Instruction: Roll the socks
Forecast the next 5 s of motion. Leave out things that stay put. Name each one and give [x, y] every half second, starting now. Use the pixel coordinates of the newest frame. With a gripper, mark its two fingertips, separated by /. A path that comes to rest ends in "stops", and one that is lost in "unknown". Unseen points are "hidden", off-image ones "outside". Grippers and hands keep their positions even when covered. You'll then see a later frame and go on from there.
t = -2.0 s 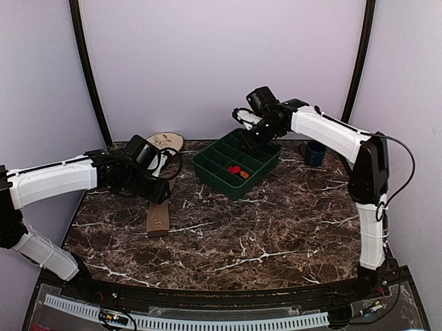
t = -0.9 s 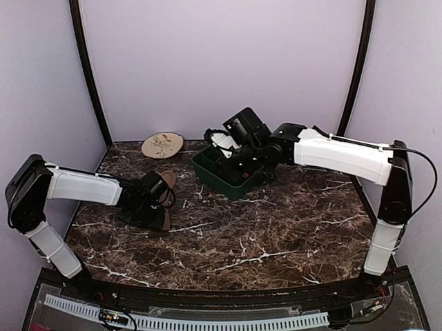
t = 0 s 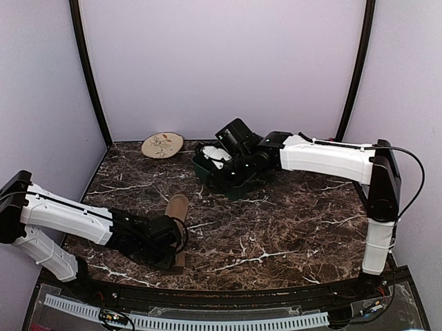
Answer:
brown sock: [175, 231] [175, 238] [175, 238] [175, 238] [175, 238] [175, 236] [175, 235] [177, 231] [194, 226] [208, 220] [200, 225]
robot's left gripper: [164, 262]/[173, 264] [164, 268]/[173, 272] [162, 270]/[171, 274] [162, 270]/[171, 274] [162, 270]/[171, 274] [159, 271]/[168, 275] [157, 271]/[166, 275] [151, 266]/[160, 270] [154, 249]/[164, 253] [155, 245]/[165, 249] [151, 249]/[160, 252]
robot's right gripper: [207, 186]/[216, 177] [185, 203]/[193, 195] [178, 206]/[185, 198] [183, 205]/[190, 198] [181, 202]/[188, 196] [182, 206]/[187, 201] [184, 205]/[184, 205] [196, 192]/[197, 192] [216, 193]/[217, 193] [230, 185]/[231, 184] [207, 192]/[208, 192]

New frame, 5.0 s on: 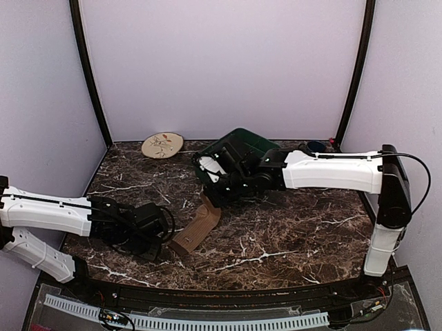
brown sock: [200, 225] [197, 228] [196, 229] [196, 229] [196, 229] [196, 229] [195, 230] [194, 231] [193, 232] stops
robot's left gripper: [150, 249]/[160, 252] [152, 243]/[162, 244] [190, 220]/[198, 219] [194, 220]/[200, 217] [197, 223]/[201, 221] [204, 217]/[207, 215] [200, 220]/[204, 218] [198, 217]/[201, 215] [199, 217]/[202, 215] stops
robot's right gripper: [206, 193]/[206, 192] [193, 208]/[193, 207] [197, 210]/[198, 210] [200, 207]/[201, 207] [202, 207]/[202, 207] [203, 208]/[204, 208] [203, 206]/[204, 206] [201, 210]/[201, 209] [190, 222]/[190, 221] [180, 235]/[180, 234] [176, 241]/[176, 240]

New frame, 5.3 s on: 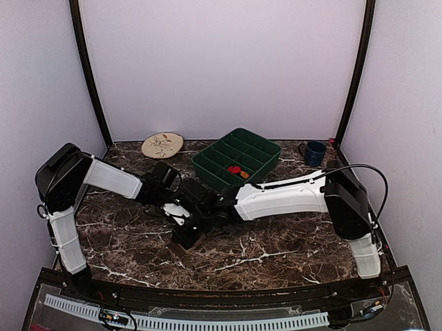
robot's left gripper: [199, 219]/[200, 218] [198, 218]/[199, 218] [198, 219]/[199, 218] [198, 218]/[199, 218] [197, 219]/[198, 218] [197, 219]/[198, 219] [197, 219]/[198, 219] [193, 217]/[195, 216] [188, 211]/[193, 209] [177, 197]/[182, 195] [189, 216]/[193, 216]
robot's right gripper: [173, 241]/[174, 240] [172, 245]/[172, 244] [170, 249]/[178, 241] [172, 240]/[179, 232] [178, 241]/[179, 241] [178, 249]/[178, 248] [178, 255]/[179, 254] [178, 244]/[182, 240] [190, 239]/[197, 232] [204, 226]/[215, 220] [201, 213]/[212, 208]

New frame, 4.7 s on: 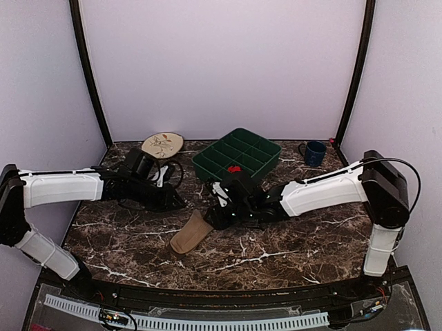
robot's left gripper: [181, 207]/[185, 206] [185, 222]/[189, 222] [179, 233]/[182, 233] [176, 241]/[180, 240] [177, 246]/[181, 246] stops
robot's right gripper: [205, 218]/[216, 213] [199, 213]/[209, 209] [194, 218]/[202, 215] [194, 219]/[203, 216] [199, 212]/[208, 209] [207, 223]/[216, 221] [202, 226]/[211, 226] [203, 226]/[211, 226] [201, 227]/[209, 228] [204, 230]/[207, 230] [203, 229]/[204, 228]

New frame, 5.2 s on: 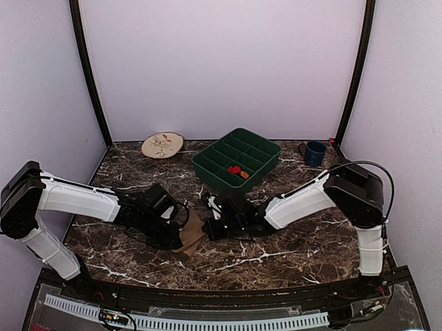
brown sock: [190, 235] [193, 238] [198, 240] [201, 244] [202, 246] [202, 246] [203, 247] [204, 249] [206, 250] [208, 251] [209, 251]
robot's left gripper: [178, 247]/[182, 247] [175, 239]/[180, 237] [173, 212]/[180, 209] [190, 203]/[197, 200] [201, 218]/[207, 217] [207, 223]/[212, 222] [207, 230]/[213, 230] [206, 238]/[212, 238] [208, 238]/[214, 238] stops
robot's right gripper: [203, 230]/[204, 229] [208, 232]/[209, 231] [215, 234]/[216, 233] [216, 241]/[217, 241] [217, 242]/[217, 241] [217, 242]/[217, 242] [216, 242]/[217, 242] [217, 243]/[217, 242] [219, 243]/[223, 236] [222, 244]/[228, 235] [228, 235]/[236, 227]

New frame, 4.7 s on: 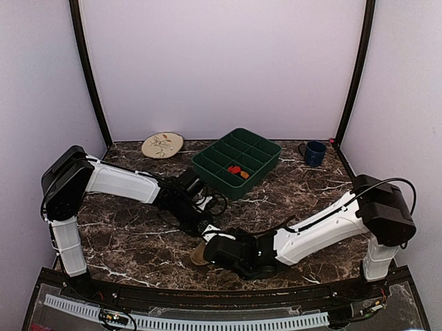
brown sock: [209, 251] [210, 252] [210, 252] [210, 252] [210, 252] [210, 252] [210, 252] [211, 252] [211, 255] [211, 261] [211, 267]
robot's left gripper: [210, 238]/[216, 238] [211, 238]/[216, 238] [211, 238]/[216, 238] [210, 239]/[215, 239] [210, 239]/[215, 239] [210, 239]/[215, 239] [210, 239]/[215, 239] [207, 238]/[213, 238] [190, 237]/[197, 237] [198, 222]/[205, 222] [205, 227]/[211, 227]
robot's right gripper: [223, 238]/[230, 230] [235, 227]/[244, 220] [240, 227]/[249, 228] [228, 229]/[238, 235] [224, 233]/[234, 240] [220, 237]/[229, 242] [222, 241]/[225, 243] [222, 242]/[223, 242] [227, 245]/[228, 244] [224, 259]/[225, 258] [224, 260]/[225, 259]

